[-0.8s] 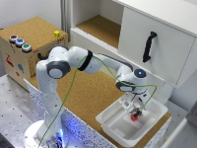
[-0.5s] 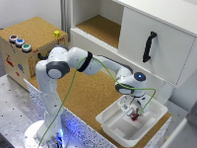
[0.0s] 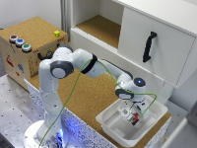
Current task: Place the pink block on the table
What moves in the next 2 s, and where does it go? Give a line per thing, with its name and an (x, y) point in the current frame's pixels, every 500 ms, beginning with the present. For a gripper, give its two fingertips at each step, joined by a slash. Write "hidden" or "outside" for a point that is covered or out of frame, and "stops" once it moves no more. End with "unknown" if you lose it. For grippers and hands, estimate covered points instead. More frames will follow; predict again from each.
pinkish-red block: (135, 117) (134, 117) (133, 116) (126, 105) (119, 92)
gripper: (140, 117)/(132, 109) (141, 120)/(133, 111) (137, 117)/(133, 113) (134, 103)/(131, 99) (121, 92)/(117, 90)

